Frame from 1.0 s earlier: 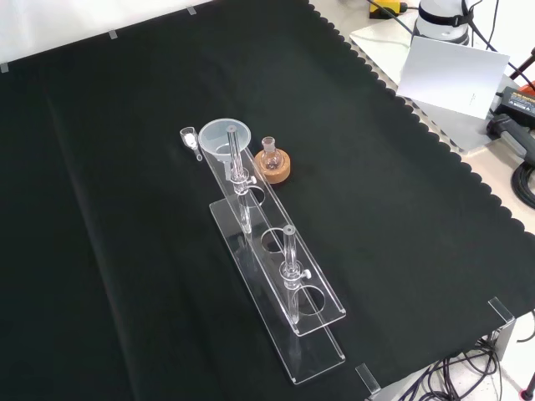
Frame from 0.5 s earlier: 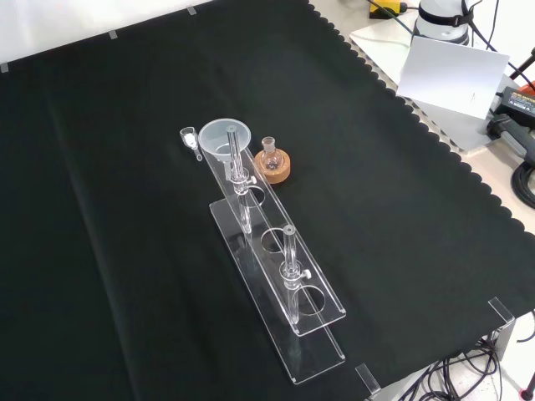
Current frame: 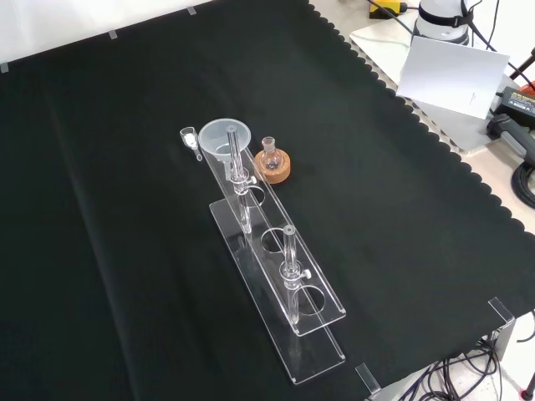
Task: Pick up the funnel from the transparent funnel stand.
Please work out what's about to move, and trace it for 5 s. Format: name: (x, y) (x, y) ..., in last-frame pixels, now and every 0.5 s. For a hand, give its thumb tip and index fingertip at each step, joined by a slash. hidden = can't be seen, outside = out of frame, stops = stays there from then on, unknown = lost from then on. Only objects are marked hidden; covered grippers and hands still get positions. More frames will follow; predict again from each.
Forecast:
white five-fingered robot hand: outside outside outside (275, 85)/(201, 83) (282, 102)/(200, 102) (283, 128)/(197, 136) (280, 141)/(194, 151) (275, 145)/(192, 153) (269, 150)/(190, 155) (265, 148)/(188, 154) (261, 149)/(187, 154)

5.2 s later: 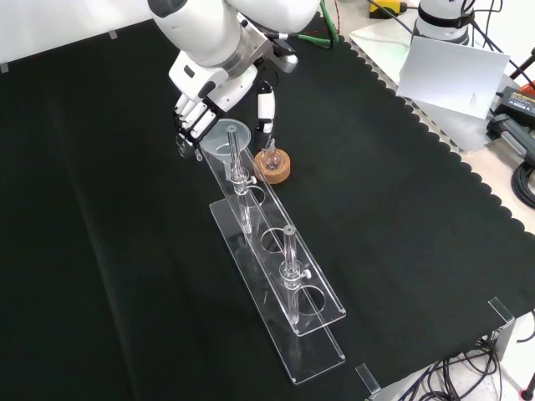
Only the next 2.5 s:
translucent plastic funnel: (225, 143) (225, 143) (226, 143) (228, 141) (229, 131) (233, 108)
white five-fingered robot hand: (260, 150)/(187, 155) (259, 150)/(187, 156) (258, 150)/(187, 156) (259, 151)/(191, 151) (259, 143)/(192, 137) (262, 122)/(195, 113)

